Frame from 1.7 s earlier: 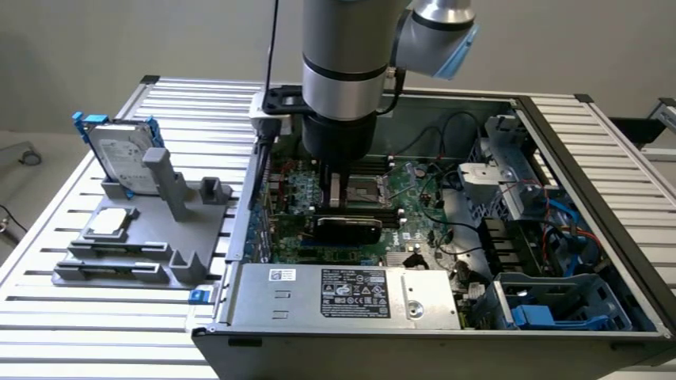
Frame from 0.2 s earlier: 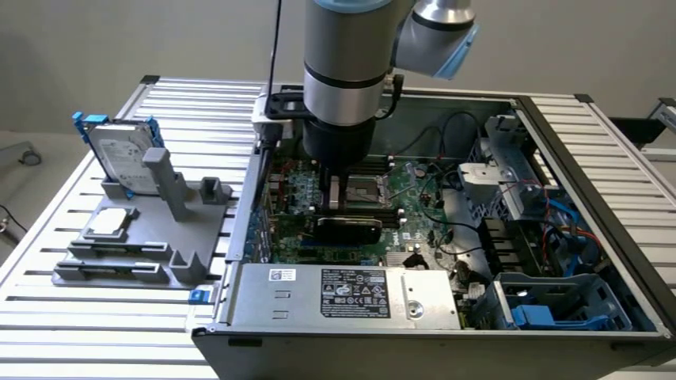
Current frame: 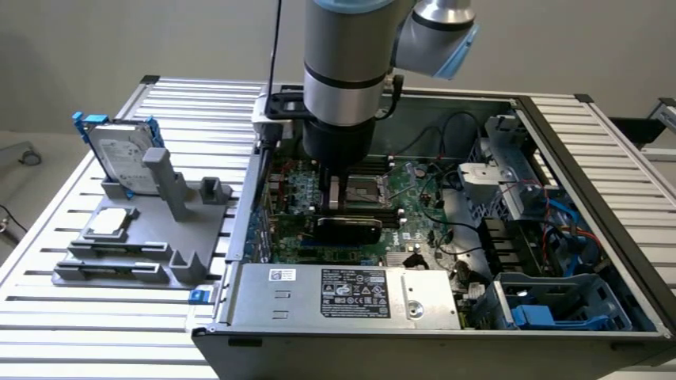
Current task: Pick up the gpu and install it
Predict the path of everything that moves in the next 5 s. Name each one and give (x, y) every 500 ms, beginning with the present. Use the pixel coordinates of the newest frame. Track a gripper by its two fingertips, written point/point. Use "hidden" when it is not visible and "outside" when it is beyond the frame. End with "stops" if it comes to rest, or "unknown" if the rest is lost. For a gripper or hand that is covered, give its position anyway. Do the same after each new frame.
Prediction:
gripper: (329, 212)/(329, 212) (329, 213)/(329, 213) (328, 213)/(328, 214) (328, 214)/(328, 214) (327, 215)/(327, 215) (326, 215)/(326, 215) (325, 212)/(325, 212) (322, 209)/(322, 210) (311, 209)/(311, 209) (301, 208)/(301, 208) (293, 207)/(293, 208)

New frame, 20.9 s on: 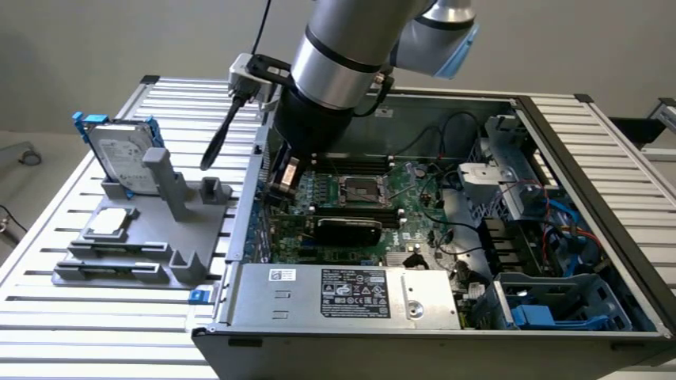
gripper: (273, 202)/(273, 203) (273, 202)/(273, 203) (273, 204)/(273, 204) (273, 204)/(273, 205) (275, 201)/(275, 201) (279, 199)/(278, 200) (290, 202)/(290, 203) (303, 204)/(303, 204) (313, 204)/(313, 204) (320, 203)/(320, 203) (327, 204)/(327, 204)

